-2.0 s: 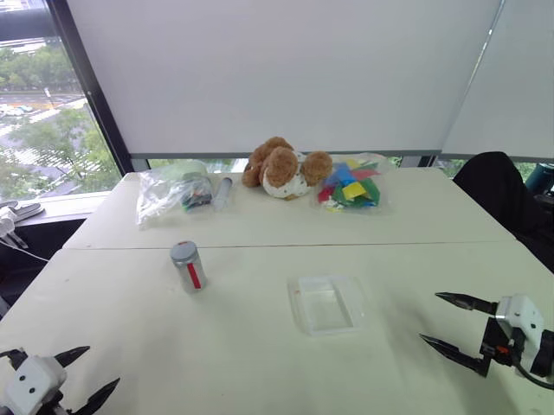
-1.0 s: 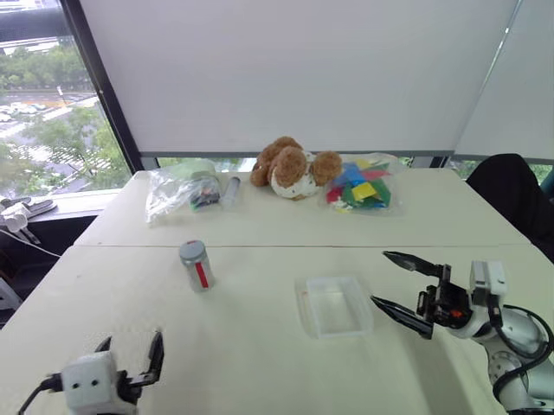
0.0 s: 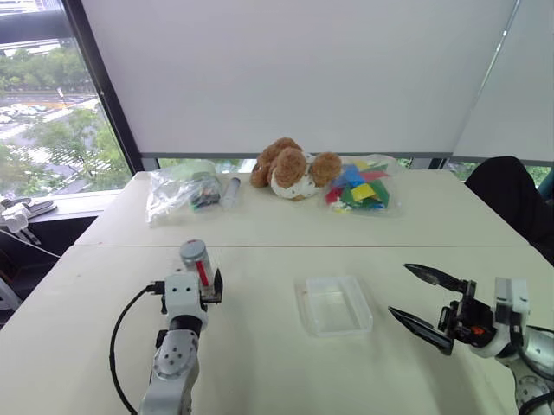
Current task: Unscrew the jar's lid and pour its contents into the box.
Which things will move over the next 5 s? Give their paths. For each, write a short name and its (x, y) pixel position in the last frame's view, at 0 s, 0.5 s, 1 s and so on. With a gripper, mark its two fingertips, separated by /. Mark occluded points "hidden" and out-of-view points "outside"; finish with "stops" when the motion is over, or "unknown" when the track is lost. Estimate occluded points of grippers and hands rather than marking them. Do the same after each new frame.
silver jar with red stripe: (197, 268) (197, 268) (196, 269) (202, 273) (245, 280) (276, 290) (281, 302) (286, 314) (285, 316) (281, 290) (285, 291)
gray lid with red mark: (193, 251) (193, 251) (192, 252) (198, 256) (242, 260) (274, 267) (280, 279) (287, 291) (285, 292) (280, 266) (284, 268)
left gripper: (179, 270)/(218, 268) (182, 265)/(219, 264) (182, 264)/(217, 264) (190, 267)/(218, 271) (246, 269)/(258, 289) (283, 274)/(287, 306) (288, 284)/(291, 321) (293, 294)/(295, 337) (291, 296)/(293, 337) (289, 274)/(293, 305) (293, 276)/(297, 307)
right gripper: (403, 265)/(388, 306) (406, 266)/(389, 306) (407, 269)/(390, 310) (395, 268)/(378, 309) (331, 245)/(318, 286) (282, 239)/(274, 282) (274, 254)/(278, 299) (267, 269)/(282, 316) (274, 239)/(289, 290) (267, 237)/(264, 284) (261, 232)/(255, 276)

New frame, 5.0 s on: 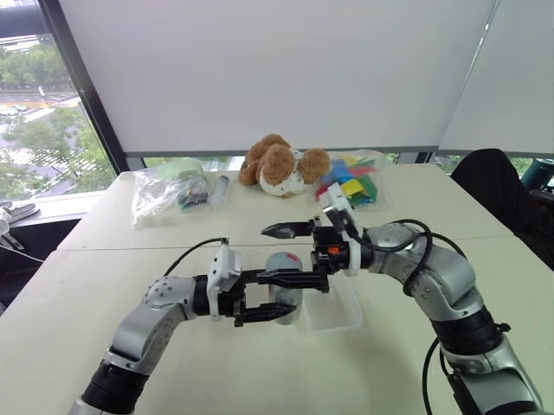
right gripper: (261, 232)/(255, 276) (275, 237)/(275, 279) (297, 233)/(299, 273) (264, 237)/(266, 283) (262, 233)/(262, 278) (255, 237)/(253, 281) (261, 239)/(260, 281) (274, 243)/(276, 287) (283, 247)/(290, 292) (264, 247)/(265, 292) (265, 242)/(266, 285)

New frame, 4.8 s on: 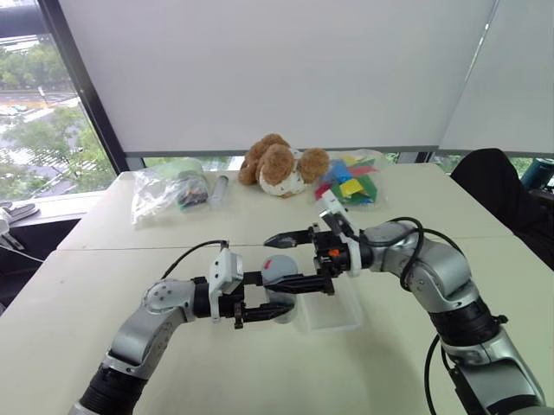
silver jar with red stripe: (280, 292) (280, 294) (278, 294) (276, 293) (269, 280) (264, 269) (275, 256) (292, 247) (304, 243) (317, 239) (231, 259)
gray lid with red mark: (280, 271) (279, 272) (289, 249) (300, 226) (403, 269) (453, 303) (459, 307) (463, 309) (462, 309) (461, 309) hidden
left gripper: (289, 276)/(294, 306) (289, 278)/(294, 308) (288, 278)/(292, 308) (286, 278)/(290, 309) (278, 267)/(284, 295) (272, 257)/(276, 283) (281, 241)/(284, 268) (295, 232)/(300, 253) (307, 230)/(314, 242) (319, 228)/(327, 231) (222, 252)/(242, 255)
right gripper: (263, 244)/(263, 286) (267, 239)/(271, 284) (276, 227)/(280, 261) (284, 214)/(288, 238) (396, 256)/(384, 268) (452, 275)/(429, 292) (425, 286)/(408, 321) (410, 300)/(395, 340) (415, 300)/(395, 337) (420, 301)/(395, 334) (397, 271)/(377, 312)

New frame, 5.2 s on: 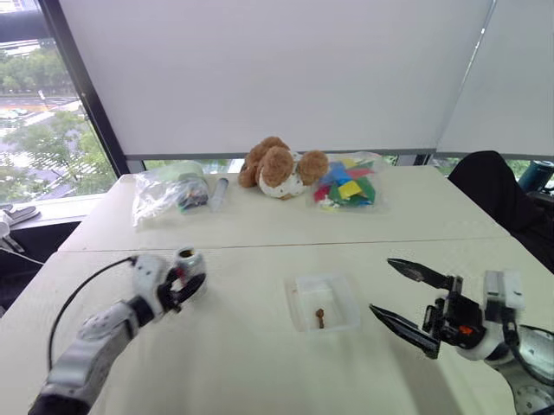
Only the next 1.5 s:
silver jar with red stripe: (191, 272) (130, 279) stops
left gripper: (179, 267)/(206, 274) (114, 274)/(147, 275) (116, 283)/(153, 283) (108, 310)/(141, 323)
right gripper: (386, 259)/(369, 304) (372, 275)/(363, 322) (376, 285)/(367, 331) (409, 298)/(399, 343)

